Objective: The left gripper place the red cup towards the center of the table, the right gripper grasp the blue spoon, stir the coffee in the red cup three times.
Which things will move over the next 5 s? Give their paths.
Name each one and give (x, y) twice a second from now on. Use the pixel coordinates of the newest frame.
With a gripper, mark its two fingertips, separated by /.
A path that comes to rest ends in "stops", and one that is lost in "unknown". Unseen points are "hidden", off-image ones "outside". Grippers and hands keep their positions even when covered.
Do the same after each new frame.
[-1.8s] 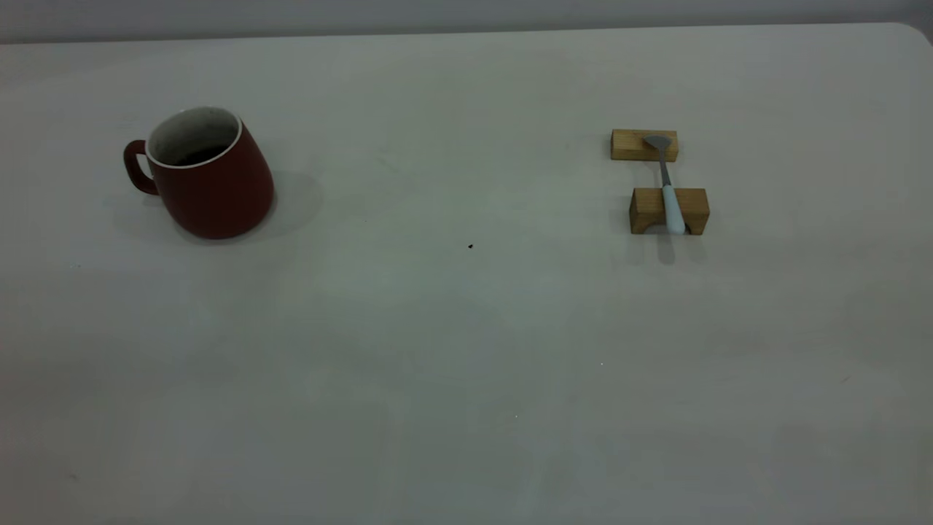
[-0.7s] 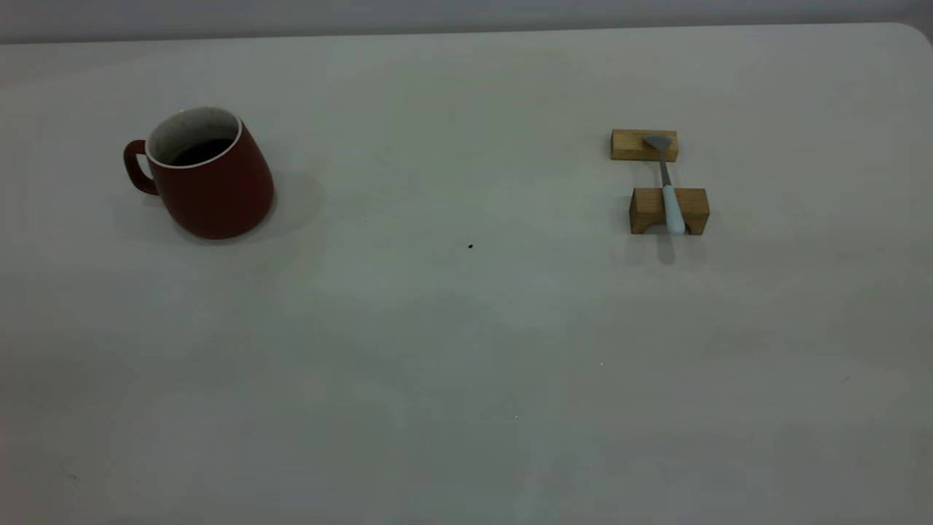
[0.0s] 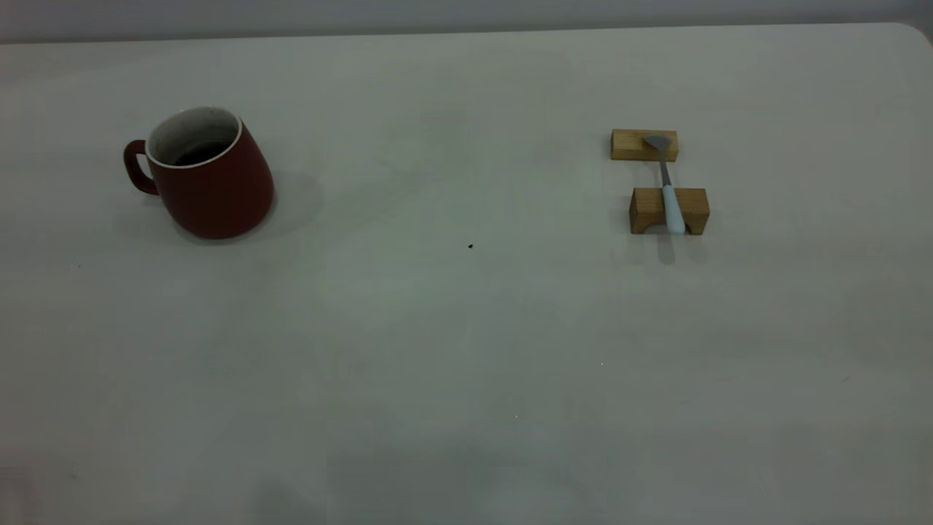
red cup: (204, 172) (204, 172) (204, 172) (204, 172) (204, 172) (215, 170) (243, 170) (333, 183) (398, 196) (411, 198) (411, 198)
robot's left gripper: outside outside outside/(24, 101) (110, 104)/(109, 147) (132, 122)/(125, 164) (142, 143)/(136, 171) (168, 155)/(165, 170) (266, 166)/(264, 182) (345, 183)/(344, 200) (347, 173)/(345, 215) outside/(316, 21)

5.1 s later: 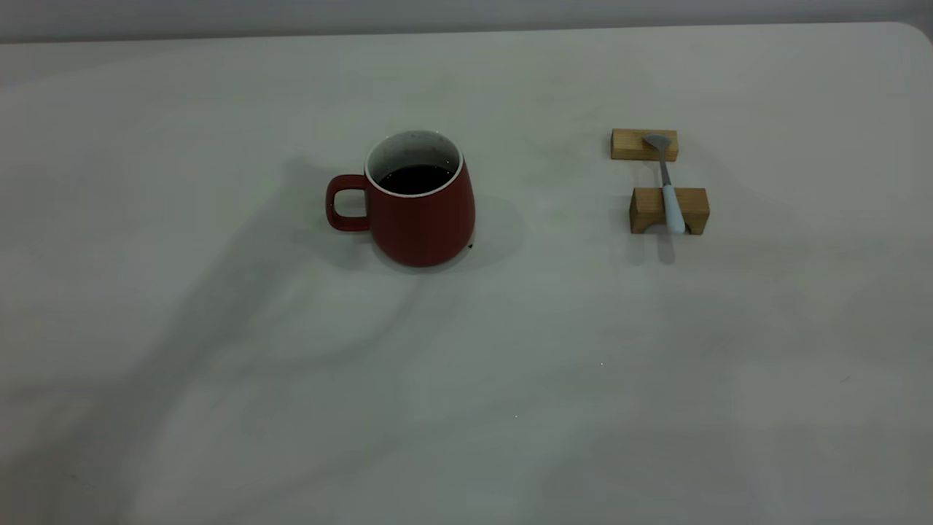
robot's right gripper: outside outside outside outside outside outside outside outside outside (800, 153)/(875, 147) (686, 209)/(749, 199)

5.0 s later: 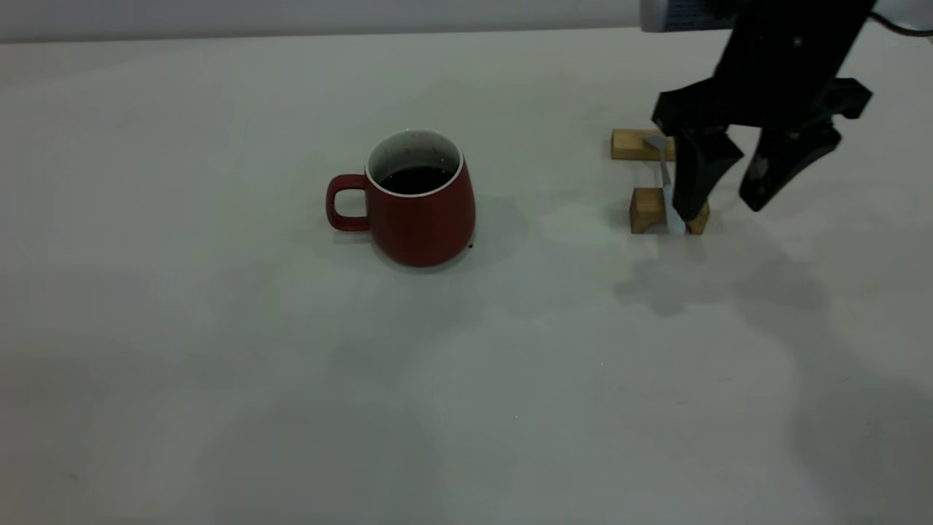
blue-handled spoon: (668, 185) (668, 185) (668, 185) (672, 181) (678, 176) hidden (419, 23) (402, 96) (394, 135) (411, 157) (413, 150)
robot's right gripper: (686, 209)/(749, 199) (650, 212)/(722, 201) (644, 237)/(715, 226) (676, 238)/(716, 230) (688, 141)/(703, 140) outside outside (354, 32)/(352, 44) (369, 90)/(367, 101) (370, 92)/(369, 104) (343, 86)/(339, 96)

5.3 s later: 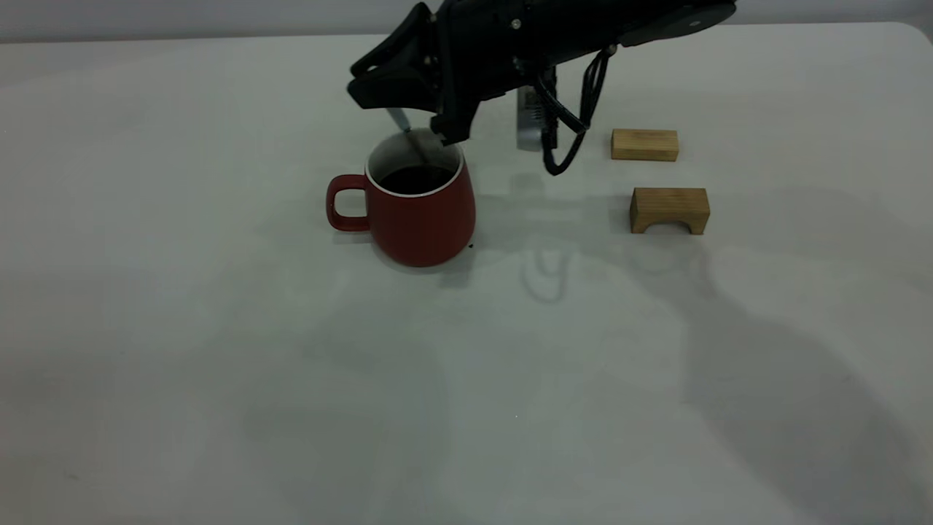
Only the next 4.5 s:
blue-handled spoon: (414, 146) (416, 150) (415, 154) (394, 167) (386, 165) (385, 156) stops
robot's right gripper: (365, 79)/(363, 92) (349, 82)/(345, 92) (368, 94)/(366, 106) (351, 100)/(348, 110) (359, 89)/(363, 125) outside/(431, 33) outside outside outside outside

